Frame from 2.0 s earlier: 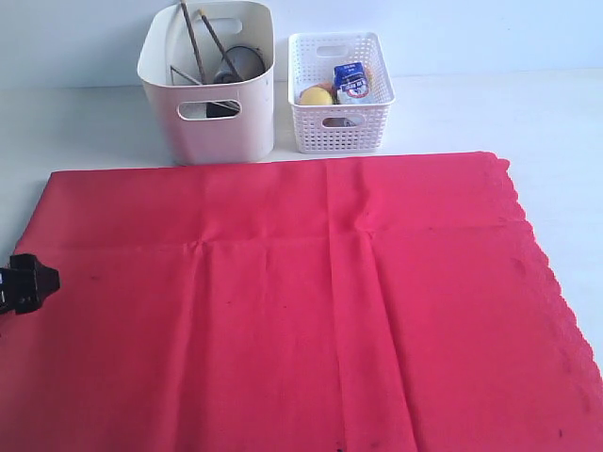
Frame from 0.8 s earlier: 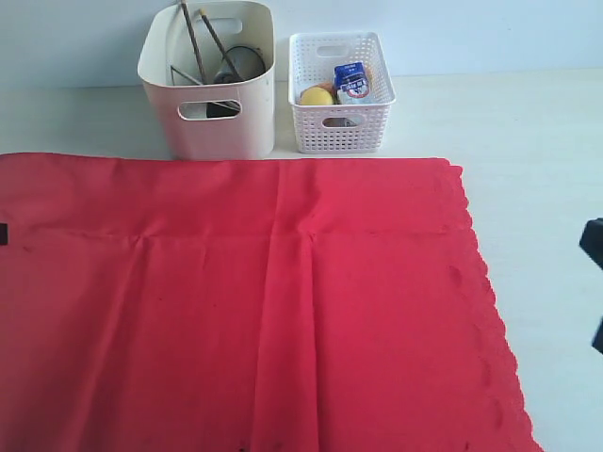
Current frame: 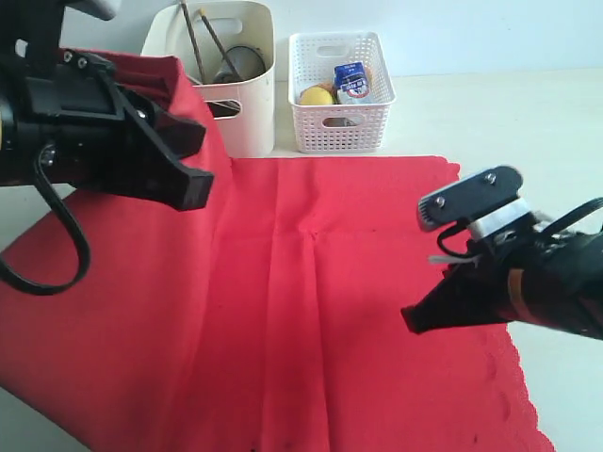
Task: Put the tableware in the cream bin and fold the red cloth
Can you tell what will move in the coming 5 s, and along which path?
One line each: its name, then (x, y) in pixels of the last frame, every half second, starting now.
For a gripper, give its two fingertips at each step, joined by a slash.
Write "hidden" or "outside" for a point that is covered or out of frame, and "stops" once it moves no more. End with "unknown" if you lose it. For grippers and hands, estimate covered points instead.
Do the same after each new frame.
red cloth: (266, 298) (336, 312) (368, 318) (375, 317) (377, 316) (378, 316) (379, 316) (380, 316) (386, 316) stops
robot's left gripper: (290, 103)/(294, 106) (427, 154)/(431, 157) (560, 268)/(563, 271) (488, 217)/(543, 309) (377, 179)/(378, 181) (525, 360)/(527, 363) (533, 328)/(534, 331) (428, 346)/(429, 348) outside (489, 348)/(490, 351) (317, 220)/(318, 222)
robot's right gripper: (448, 284)/(448, 284) outside outside outside (573, 153)/(573, 153) (562, 107)/(562, 106) outside outside outside outside (411, 242)/(411, 242)

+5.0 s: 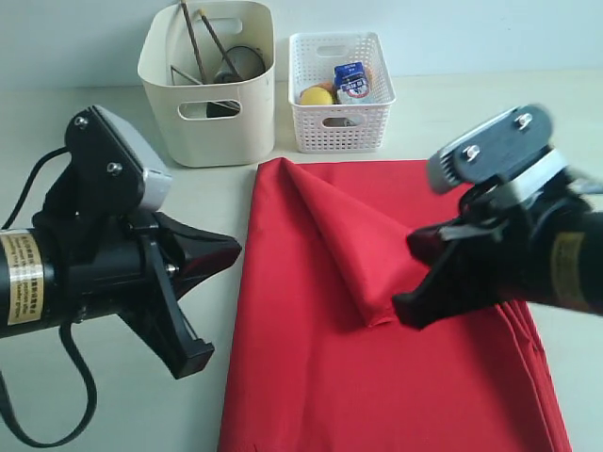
red cloth: (386, 316) (386, 316) (386, 316) (386, 316) (386, 316) (386, 316) (420, 313) (463, 309) (488, 307) (504, 305) (535, 302)
robot's left gripper: (317, 220)/(318, 222) (306, 220)/(308, 221) (302, 222)/(303, 224) (299, 224)/(300, 226) (293, 228)/(294, 230) (292, 228)/(293, 230) (292, 228)/(293, 230) (292, 228)/(293, 230) (292, 228)/(293, 230) (292, 228)/(293, 230) (286, 234)/(287, 236)
robot's right gripper: (411, 242)/(411, 242) (363, 333)/(363, 332) (490, 167)/(491, 167) (352, 253)/(353, 253) (481, 132)/(481, 132) (390, 160)/(390, 160) (447, 257)/(447, 257) (553, 223)/(553, 223) (468, 208)/(468, 208) (495, 266)/(495, 266) outside

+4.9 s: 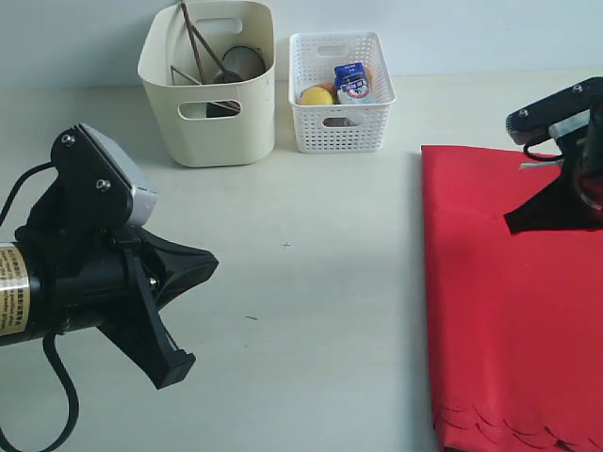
red cloth: (535, 302) (535, 302) (514, 224) (514, 222) (500, 182) (499, 154) stops
robot's left gripper: (291, 229)/(292, 231) (276, 248)/(278, 250) (276, 248)/(277, 249) (276, 248)/(277, 249) (270, 251)/(271, 253) (270, 238)/(272, 240) (122, 129)/(124, 131) (77, 196)/(79, 198) (36, 157)/(39, 159) outside outside
robot's right gripper: (589, 211)/(589, 211) (575, 249)/(576, 249) (511, 177)/(511, 177) (544, 177)/(544, 177) (494, 178)/(494, 178) (540, 72)/(541, 72) outside outside stops

